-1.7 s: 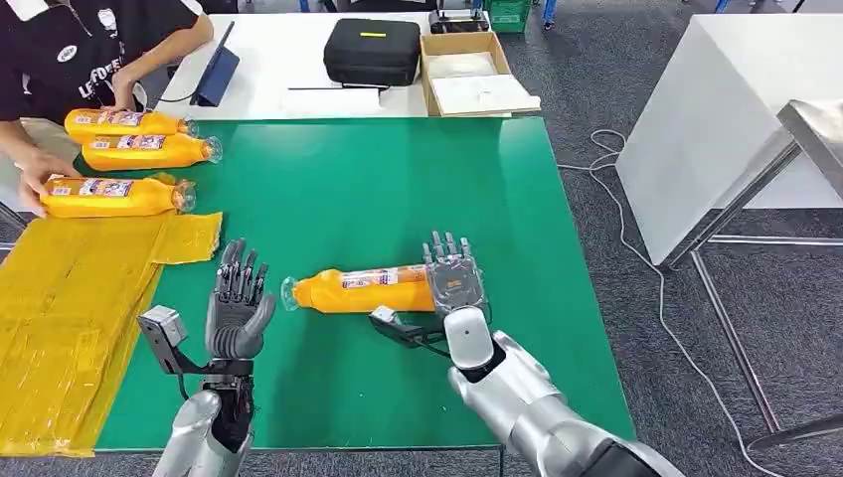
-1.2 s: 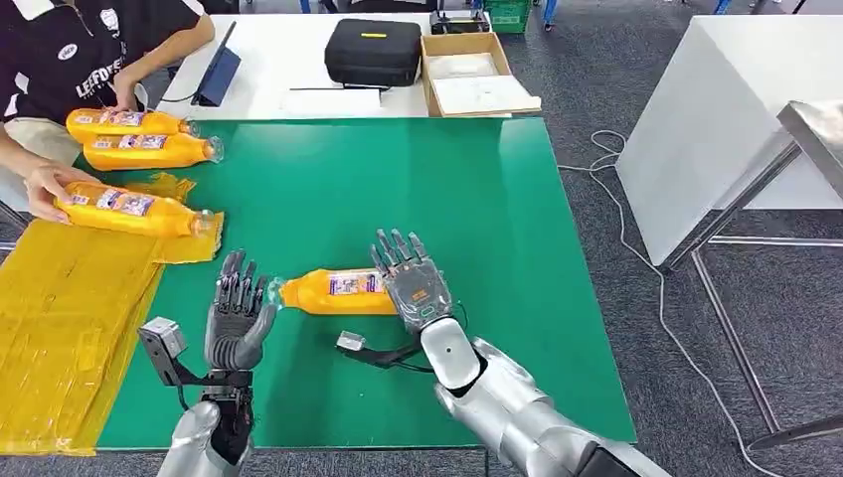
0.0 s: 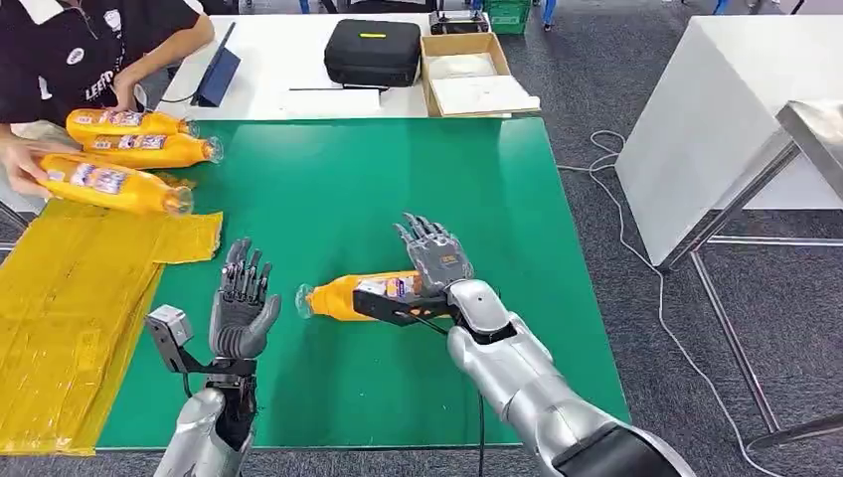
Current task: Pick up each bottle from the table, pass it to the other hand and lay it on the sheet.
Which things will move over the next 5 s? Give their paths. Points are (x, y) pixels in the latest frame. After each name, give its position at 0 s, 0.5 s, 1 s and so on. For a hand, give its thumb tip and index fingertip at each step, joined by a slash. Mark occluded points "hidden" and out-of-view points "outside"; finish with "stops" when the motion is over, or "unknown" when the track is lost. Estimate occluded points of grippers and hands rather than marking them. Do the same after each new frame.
orange detergent bottle: (382, 296) (382, 296) (382, 296) (382, 296) (384, 296) (389, 294) (398, 284) (406, 272) (405, 243) (398, 202) (351, 223)
left robot hand: (277, 298)/(269, 265) (274, 299)/(264, 269) (271, 300)/(259, 273) (275, 294)/(263, 269) (283, 290)/(271, 265) (292, 290)/(280, 264) (296, 290)/(283, 264) (295, 292)/(282, 267) (309, 288)/(298, 257) (334, 279)/(326, 238) (334, 278)/(327, 233)
right robot hand: (406, 286)/(396, 225) (404, 280)/(394, 213) (402, 274)/(393, 202) (400, 290)/(387, 225) (399, 316)/(393, 246) (412, 325)/(418, 259) (425, 320)/(437, 264) (430, 310)/(443, 259) (433, 294)/(446, 234) (434, 276)/(446, 199) (395, 290)/(402, 212)
human hand on the left: (76, 150)/(46, 179) (62, 155)/(42, 187) (47, 159)/(38, 195) (61, 158)/(41, 196) stops

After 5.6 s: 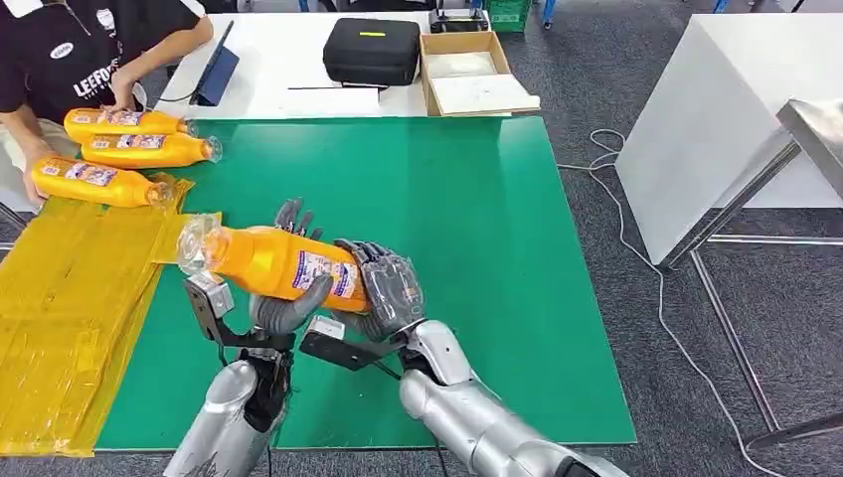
orange detergent bottle: (283, 268) (276, 274) (269, 281) (267, 279) (249, 275) (220, 278) (182, 274) (134, 263) (90, 249) (101, 237) (120, 223)
left robot hand: (327, 279)/(319, 231) (321, 285)/(312, 240) (315, 290)/(306, 250) (313, 287)/(303, 247) (294, 280)/(287, 243) (272, 281)/(254, 242) (221, 288)/(205, 236) (158, 287)/(156, 227) (119, 269)/(117, 215) (120, 267)/(109, 206) (138, 271)/(124, 201)
right robot hand: (336, 316)/(336, 241) (329, 322)/(328, 248) (323, 328)/(320, 254) (317, 333)/(317, 248) (318, 354)/(322, 266) (392, 340)/(452, 263) (488, 347)/(602, 263) (530, 376)/(663, 273) (517, 381)/(651, 272) (506, 382)/(636, 274) (499, 381)/(626, 275)
human hand on the right: (132, 108)/(105, 111) (131, 108)/(105, 111) (131, 108)/(104, 111) (130, 108)/(104, 111) (132, 108)/(106, 111) (134, 107)/(107, 110) (134, 107)/(107, 110) (134, 108)/(107, 110) (134, 107)/(107, 110) (133, 107)/(107, 110) (110, 103)/(93, 100)

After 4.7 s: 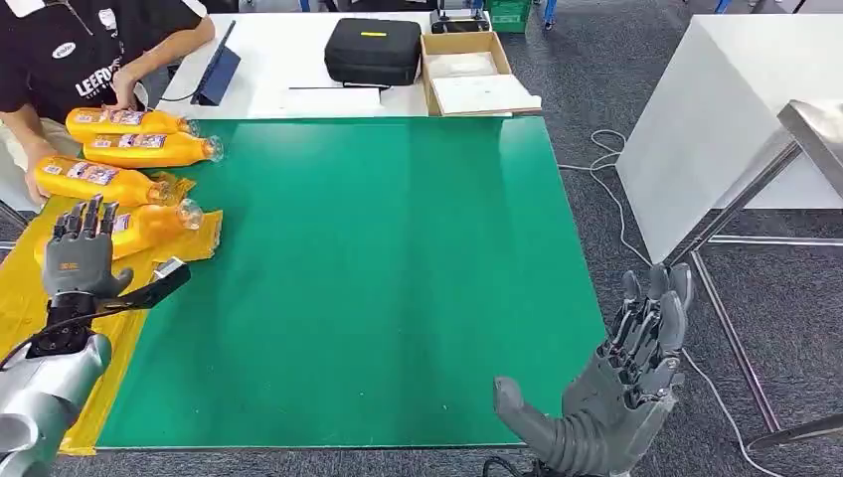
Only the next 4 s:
orange detergent bottle: (117, 235) (121, 215) (121, 219) (121, 219) (121, 219) (121, 219) (121, 219) (126, 221) (148, 228)
left robot hand: (129, 273)/(113, 204) (144, 270)/(130, 199) (196, 277)/(178, 195) (312, 342)/(294, 256) (298, 410)/(315, 294) (237, 410)/(294, 291) (215, 419)/(289, 291) (205, 423)/(288, 291) (203, 420)/(290, 296)
right robot hand: (502, 382)/(630, 274) (497, 381)/(624, 275) (502, 371)/(623, 274) (516, 361)/(635, 274) (529, 388)/(638, 286) (561, 410)/(644, 292) (619, 447)/(648, 295) (634, 453)/(649, 296) (639, 453)/(653, 295)
human hand on the left: (59, 158)/(42, 195) (46, 161)/(38, 202) (30, 157)/(23, 172) (14, 64)/(16, 56) (21, 101)/(39, 91) (20, 215)/(38, 186) outside outside outside
human hand on the right: (133, 107)/(107, 109) (95, 100)/(84, 94) (118, 53)/(125, 61) (213, 40)/(234, 17) (191, 53)/(207, 37) (103, 107)/(123, 121) (197, 146)/(245, 165) (199, 190)/(182, 219) (215, 179)/(199, 204)

